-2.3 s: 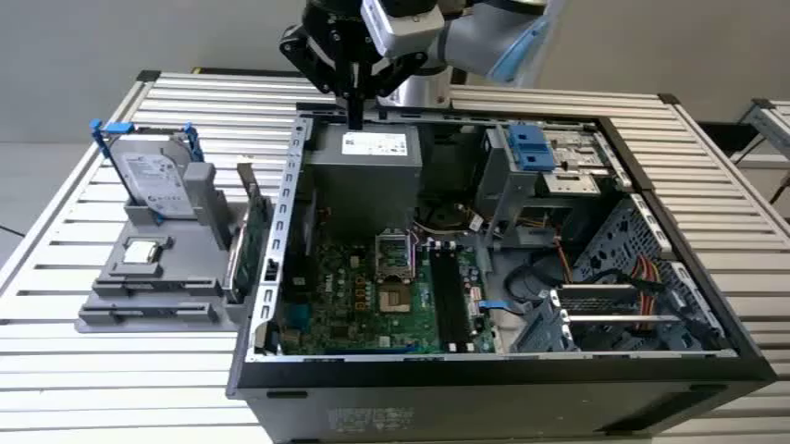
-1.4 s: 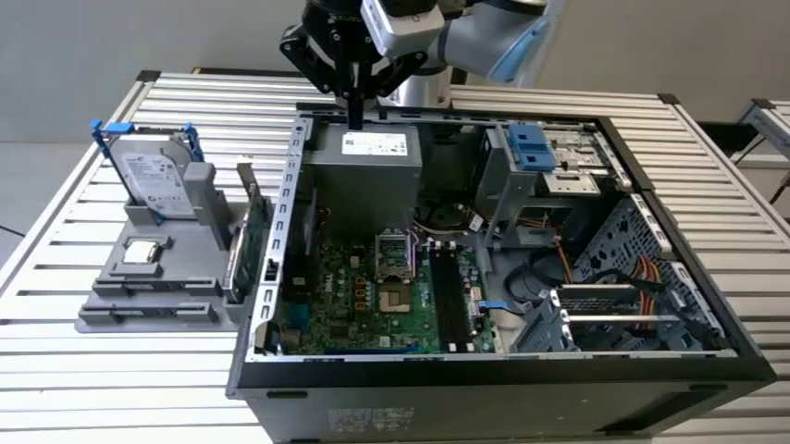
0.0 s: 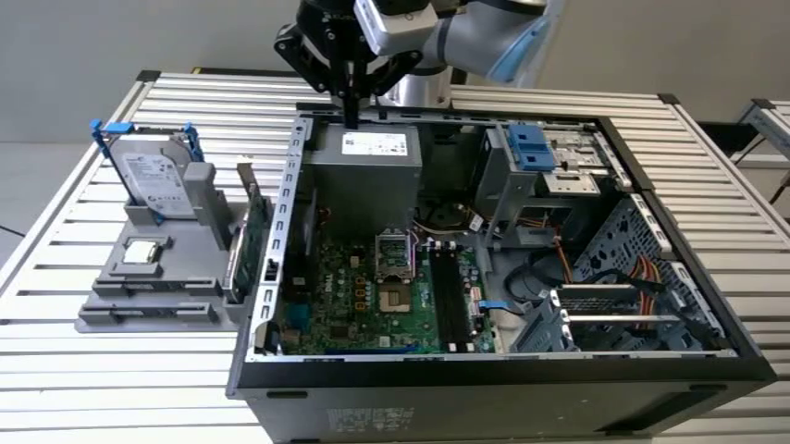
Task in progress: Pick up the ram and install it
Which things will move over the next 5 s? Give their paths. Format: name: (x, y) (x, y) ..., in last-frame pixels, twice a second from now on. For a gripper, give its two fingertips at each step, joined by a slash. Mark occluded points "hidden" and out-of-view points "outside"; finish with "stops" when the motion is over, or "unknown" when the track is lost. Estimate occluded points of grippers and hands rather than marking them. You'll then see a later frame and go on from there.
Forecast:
gripper: (353, 123)/(353, 123) (348, 123)/(348, 123) (343, 123)/(343, 123) (336, 123)/(336, 123) (329, 122)/(329, 122) (322, 122)/(322, 122) (316, 122)/(316, 122) (310, 122)/(310, 122) (303, 122)/(303, 122) (296, 121)/(296, 121) (289, 121)/(289, 121)

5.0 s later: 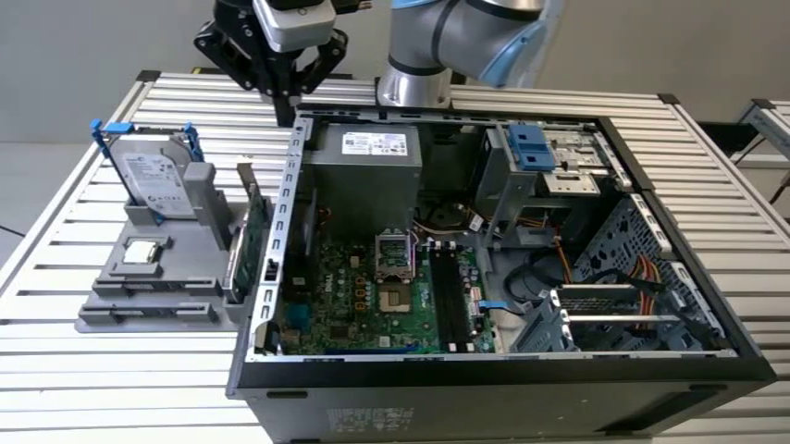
gripper: (289, 121)/(289, 121) (282, 121)/(282, 121) (276, 121)/(276, 121) (269, 121)/(269, 121) (263, 120)/(263, 120) (257, 120)/(257, 120) (250, 120)/(250, 120) (244, 120)/(244, 120) (236, 120)/(236, 120) (226, 119)/(226, 119) (217, 119)/(217, 119)

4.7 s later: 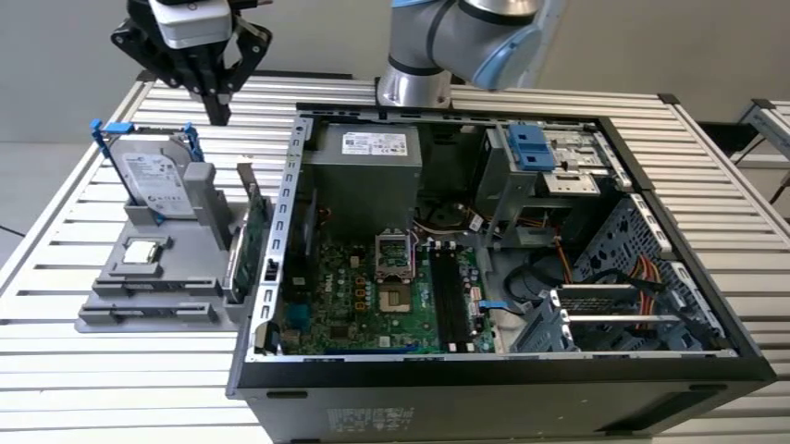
gripper: (223, 119)/(223, 119) (214, 119)/(214, 119) (204, 119)/(204, 119) (195, 118)/(195, 118) (186, 118)/(186, 118) (177, 118)/(177, 118) (167, 118)/(167, 118) (158, 117)/(158, 117) (149, 117)/(149, 117) (139, 117)/(139, 117) (129, 116)/(129, 116)

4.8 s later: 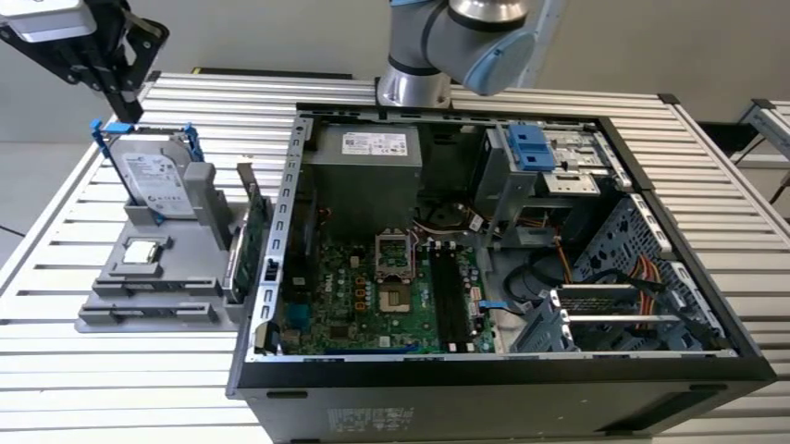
gripper: (133, 117)/(133, 117) (123, 116)/(123, 116) (114, 116)/(114, 116) (109, 116)/(109, 116) stops

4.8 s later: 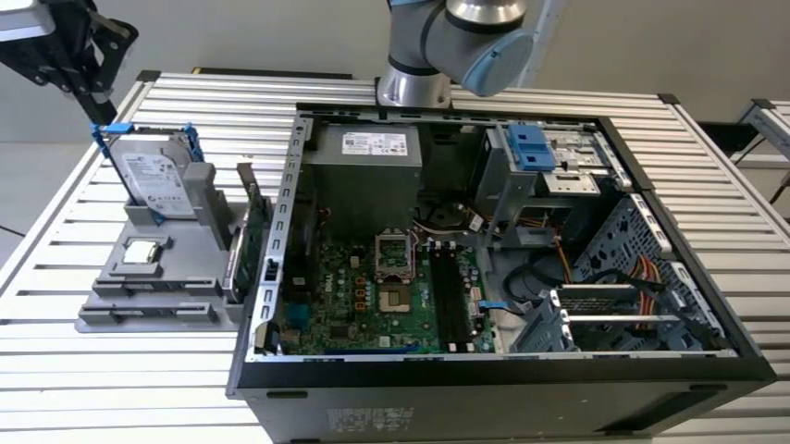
gripper: (105, 118)/(105, 118) (105, 120)/(105, 120) (105, 122)/(105, 122) (105, 123)/(105, 123) (105, 123)/(105, 123) (105, 126)/(105, 126) (104, 128)/(104, 128) (104, 130)/(104, 130) stops

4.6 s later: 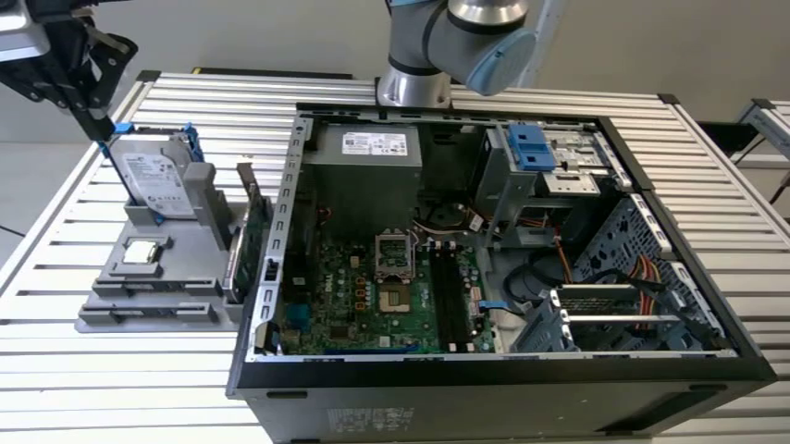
gripper: (103, 134)/(103, 134) (102, 135)/(102, 135) (102, 137)/(102, 137) (101, 137)/(101, 137) (101, 139)/(101, 139) (100, 140)/(100, 140) (98, 144)/(98, 144) (97, 148)/(97, 148) stops

